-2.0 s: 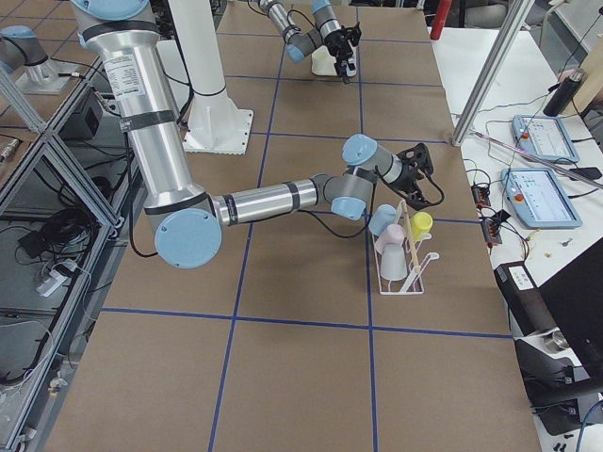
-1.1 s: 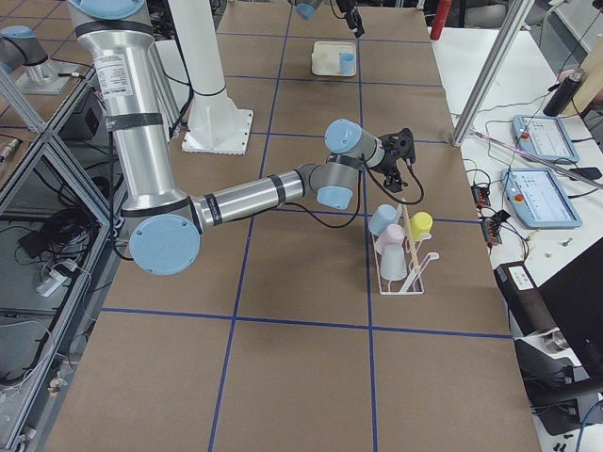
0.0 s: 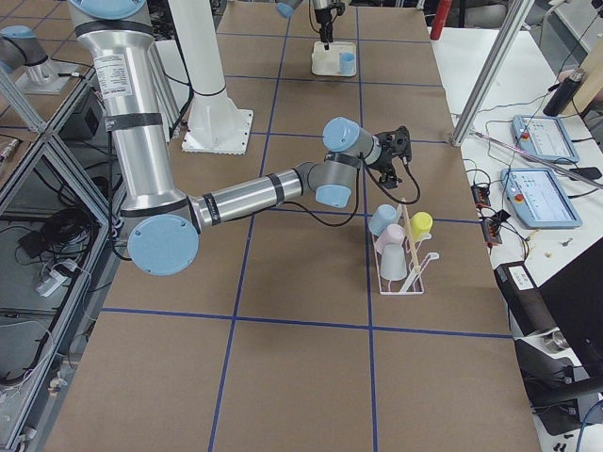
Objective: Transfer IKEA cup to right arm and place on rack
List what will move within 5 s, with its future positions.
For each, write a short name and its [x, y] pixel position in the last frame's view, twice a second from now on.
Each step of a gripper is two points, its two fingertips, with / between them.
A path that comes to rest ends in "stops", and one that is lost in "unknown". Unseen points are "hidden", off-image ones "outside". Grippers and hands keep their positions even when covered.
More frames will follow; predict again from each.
white cup: [325, 61] [325, 61] [325, 60] [326, 57] [335, 56] [349, 56] [357, 55] [365, 54] [365, 55] [358, 58] [354, 60]
robot's left gripper: [333, 41]/[329, 48] [329, 48]/[324, 55] [326, 54]/[325, 56] [324, 50]/[324, 50] [338, 48]/[338, 48] [351, 52]/[351, 52] [363, 52]/[363, 51] [366, 56]/[366, 55] [363, 58]/[363, 57] [355, 63]/[355, 62] [352, 63]/[352, 63]
robot's right gripper: [396, 153]/[399, 180] [396, 153]/[399, 181] [396, 152]/[399, 180] [397, 150]/[399, 178] [398, 137]/[397, 165] [393, 106]/[385, 133] [372, 81]/[360, 105] [363, 62]/[349, 83] [365, 55]/[349, 76] stops

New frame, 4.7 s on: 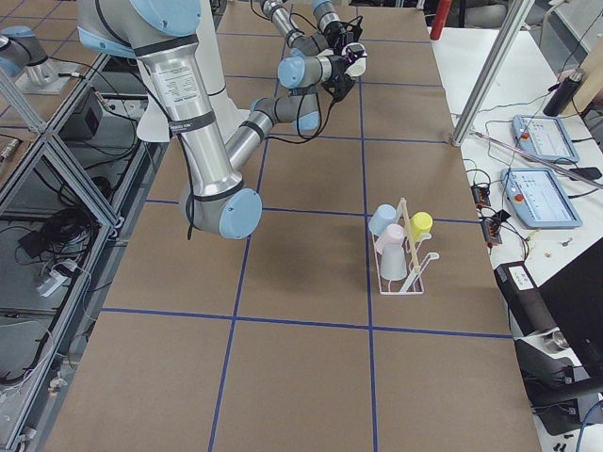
white cup: [354, 59] [353, 60] [352, 60] [352, 60] [352, 59] [374, 92] [398, 129] [422, 172] [430, 192] [437, 212] [440, 225]
robot's left gripper: [352, 64]/[352, 63] [351, 64]/[351, 63] [349, 65]/[350, 64] [349, 66]/[350, 64] [345, 72]/[354, 54] stops
robot's right gripper: [365, 55]/[349, 75] [365, 55]/[350, 76] [365, 58]/[351, 76] [364, 61]/[353, 75] [364, 61]/[353, 75] [381, 86]/[371, 101] [409, 120]/[404, 140] [434, 161]/[434, 180] [447, 197]/[448, 215] [451, 205]/[452, 224] [451, 213]/[452, 232]

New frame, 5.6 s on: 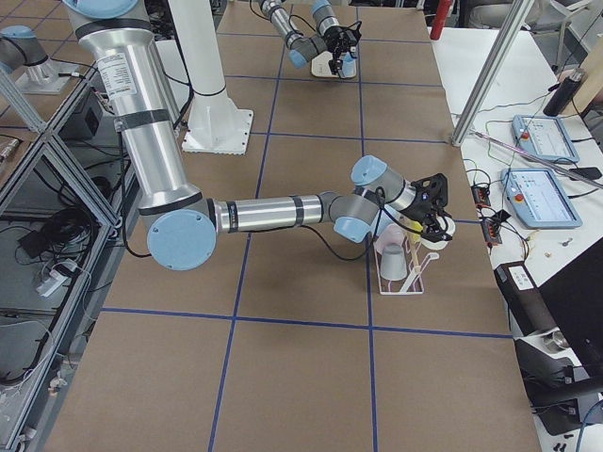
white cup: [437, 234] [435, 235] [433, 236] [430, 237] [427, 242] stops
robot's left gripper: [345, 76]/[355, 56] [345, 76]/[355, 56] [345, 75]/[355, 56] [345, 75]/[355, 56] [345, 75]/[355, 56] [351, 72]/[359, 54] [370, 47]/[372, 37] [383, 30]/[382, 32] [372, 34]/[371, 40] [355, 45]/[353, 50] [348, 52]/[346, 57]
robot's right gripper: [448, 220]/[449, 238] [447, 222]/[447, 241] [445, 222]/[446, 241] [440, 223]/[441, 241] [434, 218]/[435, 243] [433, 197]/[436, 223] [421, 162]/[421, 189] [399, 141]/[397, 168] [388, 136]/[385, 163] [383, 135]/[380, 161] [381, 135]/[378, 161]

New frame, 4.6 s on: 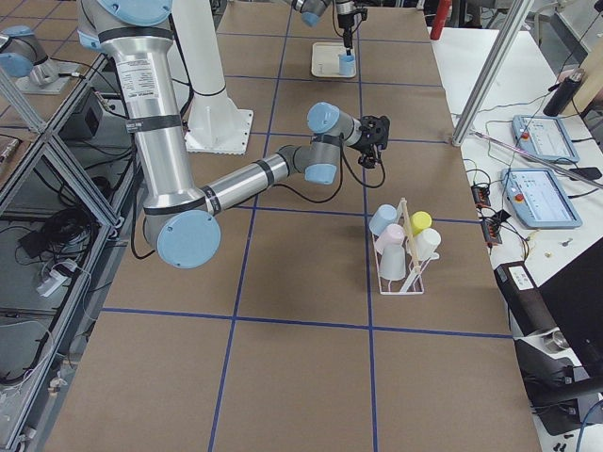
robot's left gripper: [353, 47]/[351, 53] [348, 52]/[346, 58] [347, 57]/[347, 59] [351, 52]/[351, 52] [362, 47]/[362, 47] [357, 64]/[358, 64] [354, 65]/[355, 64] [354, 63]/[354, 63] stops
robot's right gripper: [383, 134]/[380, 161] [381, 135]/[378, 161] [379, 135]/[377, 161] [378, 130]/[376, 157] [377, 112]/[369, 139] [371, 86]/[358, 111] [368, 64]/[351, 86] [366, 55]/[349, 75] stops

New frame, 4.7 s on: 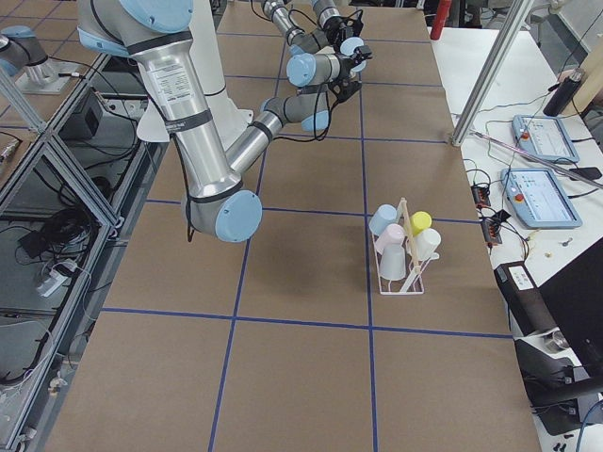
light blue cup: [353, 55] [353, 55] [353, 55] [354, 55] [356, 59] [359, 65] [383, 99] [426, 158] [448, 198] [453, 222] [458, 245]
robot's left gripper: [352, 60]/[352, 59] [352, 60]/[352, 59] [352, 60]/[353, 60] [353, 61]/[353, 60] [353, 62]/[353, 61] [350, 68]/[357, 52] [350, 70]/[359, 49] [350, 72]/[359, 52] stops
robot's right gripper: [370, 56]/[351, 74] [370, 56]/[351, 73] [369, 56]/[350, 73] [369, 55]/[350, 72] [367, 59]/[354, 71] [368, 59]/[355, 72] [389, 90]/[379, 107] [432, 142]/[428, 163] [466, 200]/[465, 220] [472, 225]/[473, 244] [469, 233]/[469, 252]

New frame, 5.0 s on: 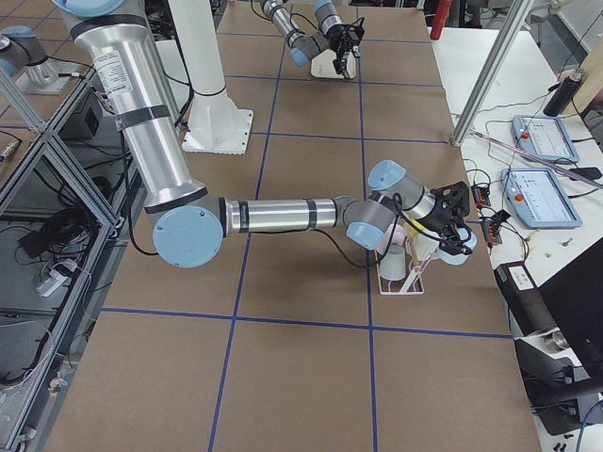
light blue cup: [458, 247] [453, 249] [449, 251] [444, 253] [440, 255] [437, 259] [434, 264] stops
robot's left gripper: [350, 75]/[359, 56] [350, 75]/[358, 56] [350, 75]/[358, 56] [350, 75]/[359, 56] [350, 75]/[359, 56] [349, 75]/[358, 56] [353, 74]/[360, 54] [363, 73]/[363, 63] [383, 42]/[378, 43] [391, 8]/[383, 18] outside/[376, 1]
robot's right gripper: [468, 233]/[469, 252] [465, 237]/[465, 256] [462, 239]/[462, 258] [455, 240]/[456, 259] [451, 241]/[451, 260] [447, 244]/[448, 263] [442, 235]/[443, 261] [441, 220]/[445, 249] [438, 233]/[447, 266] [414, 263]/[425, 297] [393, 268]/[401, 302]

